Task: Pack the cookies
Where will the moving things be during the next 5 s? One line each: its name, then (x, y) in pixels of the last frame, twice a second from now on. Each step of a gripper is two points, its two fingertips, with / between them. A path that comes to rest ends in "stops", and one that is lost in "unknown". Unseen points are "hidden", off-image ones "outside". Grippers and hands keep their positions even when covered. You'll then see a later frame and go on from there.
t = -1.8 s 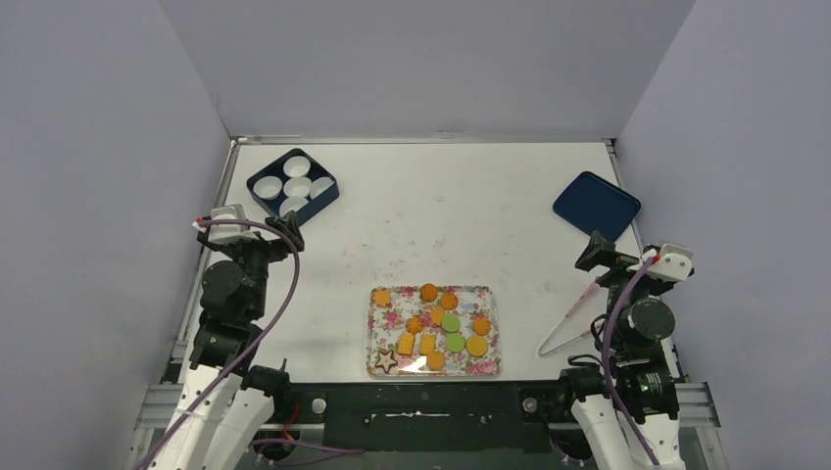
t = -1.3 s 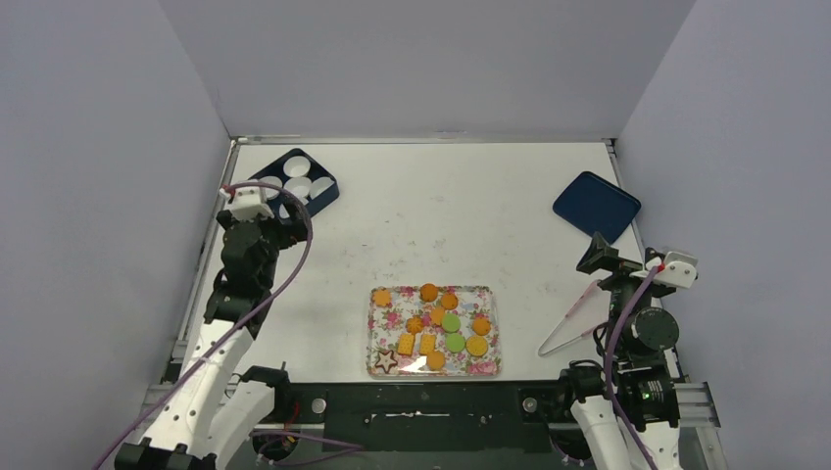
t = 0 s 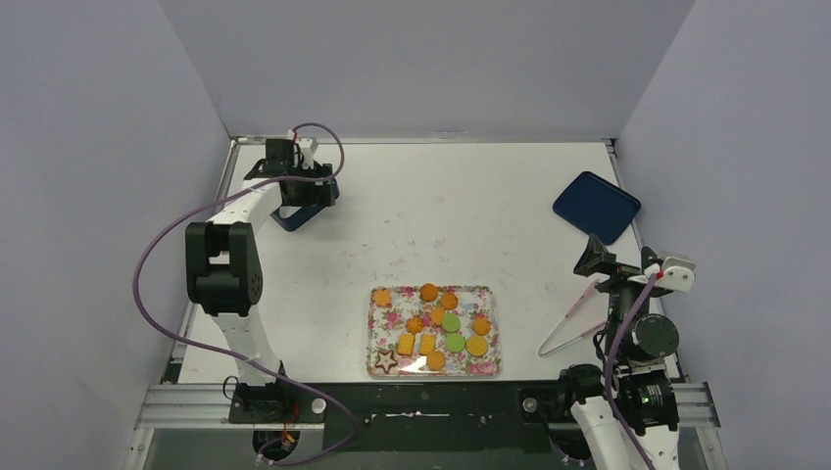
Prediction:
dark blue tin with white paper cups: (295, 187) (301, 193) (329, 206) (357, 219) (377, 229) (377, 229) (383, 230) (399, 232) stops
robot's left gripper: (304, 202)/(333, 202) (317, 208)/(344, 210) (369, 222)/(396, 232) (414, 229)/(440, 238) (427, 221)/(455, 227) (329, 197)/(358, 189) (350, 220)/(376, 211) (345, 209)/(374, 200) (313, 204)/(350, 205) (291, 221)/(331, 224) (293, 225)/(333, 228)
robot's right gripper: (595, 232)/(643, 244) (594, 232)/(641, 243) (597, 234)/(645, 245) (598, 234)/(646, 246) (597, 234)/(645, 246) (593, 233)/(640, 244) (591, 232)/(639, 243) (581, 225)/(627, 235) (560, 225)/(598, 242) (568, 260)/(595, 289) (575, 304)/(586, 323)

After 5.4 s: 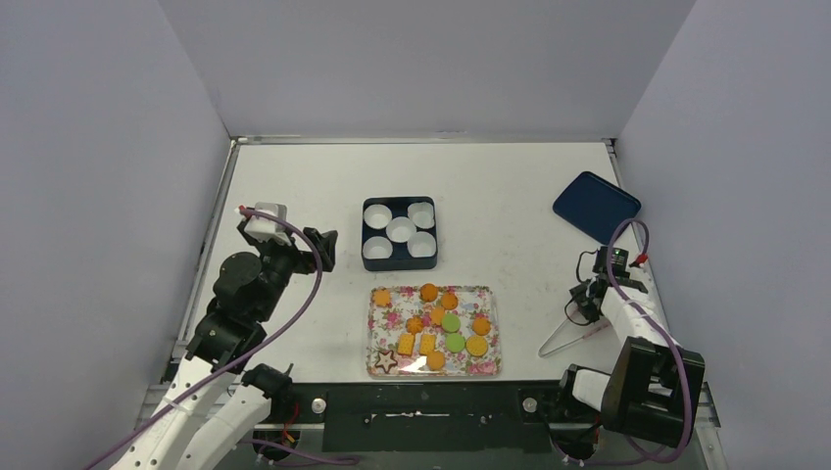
metal tongs with pink tips: (579, 323) (556, 297) (529, 273) (482, 263) (448, 265) (430, 264) (426, 263) (421, 259) (416, 253) stops
robot's left gripper: (296, 226)/(335, 230) (305, 226)/(343, 230) (332, 230)/(363, 229) (356, 226)/(381, 219) (386, 228)/(407, 220) (394, 233)/(412, 225) (398, 235)/(405, 231) (383, 236)/(388, 229) (370, 230)/(372, 222) stops
robot's right gripper: (578, 300)/(581, 306) (572, 283)/(573, 285) (525, 246)/(527, 246) (464, 247)/(465, 247) (426, 251)/(427, 250) (405, 251)/(406, 250) (403, 254)/(404, 253) (396, 265)/(421, 238) (409, 266)/(434, 236) (409, 273)/(431, 244) (413, 267)/(424, 251)

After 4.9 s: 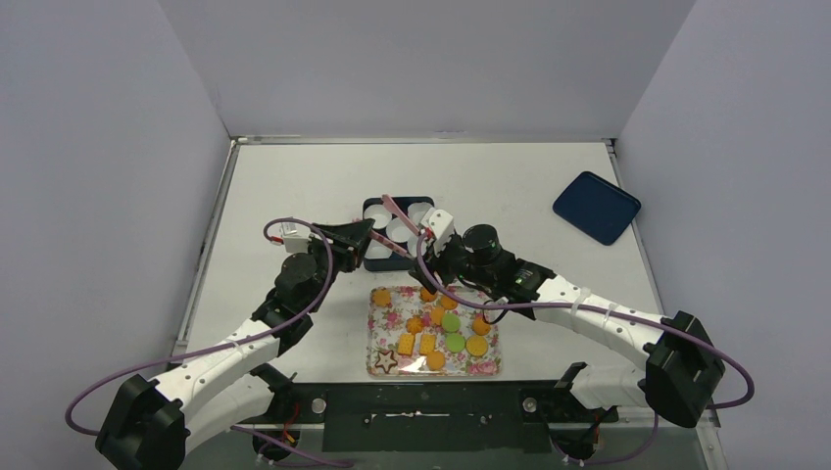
metal tongs with pink tips: (412, 249) (410, 252) (409, 253) (409, 254) (412, 260) (422, 279) (438, 308) (451, 316) (448, 319) stops
robot's left gripper: (371, 229)/(371, 220) (371, 231)/(371, 223) (369, 234)/(371, 221) (370, 234)/(371, 224) (365, 245)/(367, 226) (322, 232)/(345, 213) (288, 229)/(326, 222) (275, 238)/(315, 231) stops
robot's right gripper: (412, 270)/(426, 249) (414, 268)/(421, 257) (413, 272)/(420, 261) (413, 274)/(420, 261) (418, 279)/(425, 266) (437, 296)/(444, 284) (446, 324)/(456, 313) (452, 330)/(464, 321) (448, 332)/(459, 325) (443, 332)/(454, 325) (440, 329)/(450, 323)

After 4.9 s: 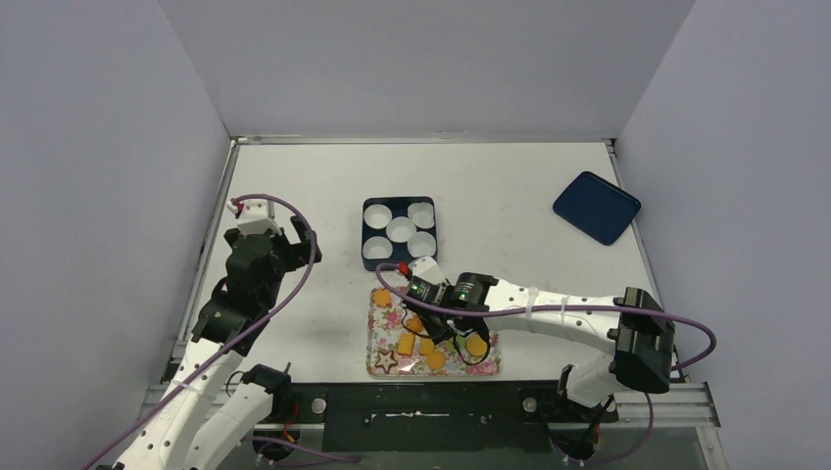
metal tongs with pink tips: (443, 317) (443, 317) (440, 317) (440, 315) (440, 315) (439, 315) (439, 313) (440, 310) (434, 299) (436, 255) (440, 239)
round orange cookie: hidden hidden hidden hidden hidden hidden hidden hidden (408, 278) (411, 228) (419, 216)
robot's right gripper: (441, 329)/(450, 323) (440, 330)/(451, 323) (435, 335)/(449, 326) (439, 335)/(451, 328) (442, 340)/(454, 333) (444, 343)/(456, 335) (445, 339)/(454, 333) (443, 335)/(452, 328) (440, 321)/(448, 315) (440, 272)/(449, 267) (446, 244)/(454, 240)

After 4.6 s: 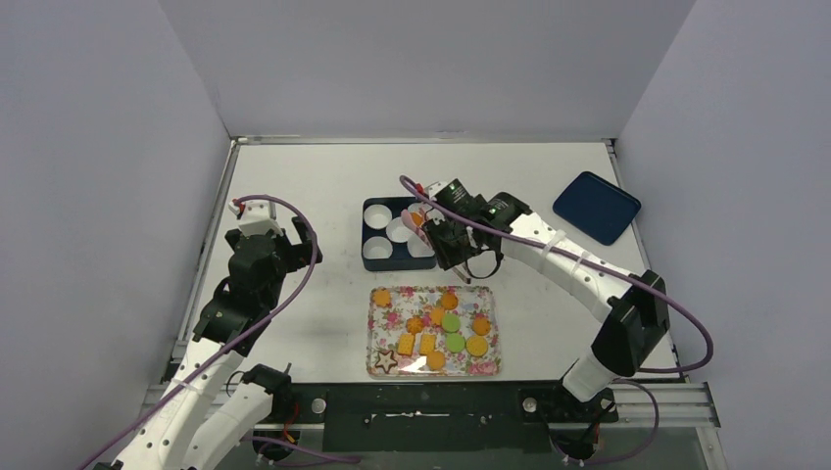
metal tongs with pink tips: (440, 245) (440, 237) (440, 231) (439, 230) (439, 229) (439, 229) (434, 250) (428, 279) (421, 306) (415, 308) (413, 308)
robot's right gripper: (445, 263)/(453, 258) (446, 245)/(454, 240) (446, 246)/(454, 242) (448, 244)/(456, 239) (447, 241)/(457, 235) (447, 242)/(458, 236) (443, 254)/(453, 247) (447, 298)/(456, 288) (436, 320)/(446, 308) (432, 327)/(441, 316) (424, 324)/(433, 312)

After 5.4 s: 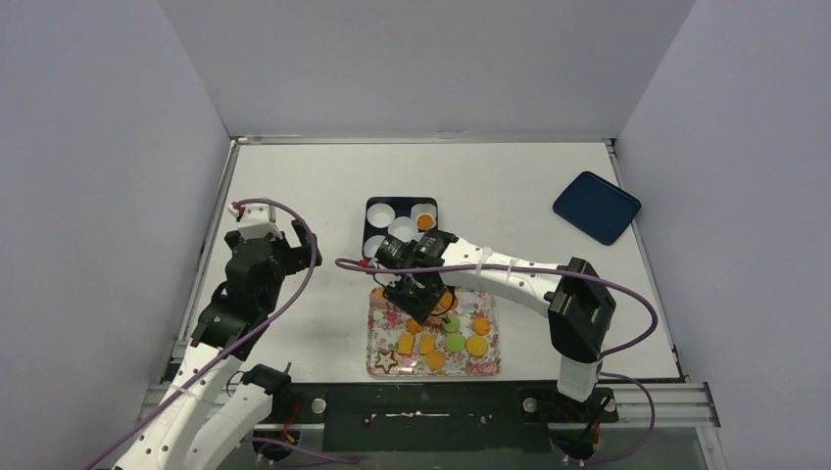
metal tongs with pink tips: (412, 306) (418, 287) (423, 250) (412, 229) (406, 225) (405, 225) (405, 225) (406, 225) (412, 234) (426, 264) (438, 292)
flower-shaped orange cookie: (383, 295) (389, 273) (398, 232) (389, 212) (384, 209) (384, 211) (383, 213) stops
robot's right gripper: (423, 320)/(429, 311) (430, 304)/(436, 296) (435, 258)/(442, 252) (422, 240)/(429, 234) (417, 239)/(424, 233) (415, 238)/(422, 233) (414, 240)/(421, 234) (413, 240)/(422, 233) (419, 247)/(427, 239) (445, 284)/(451, 275) (455, 311)/(460, 301)

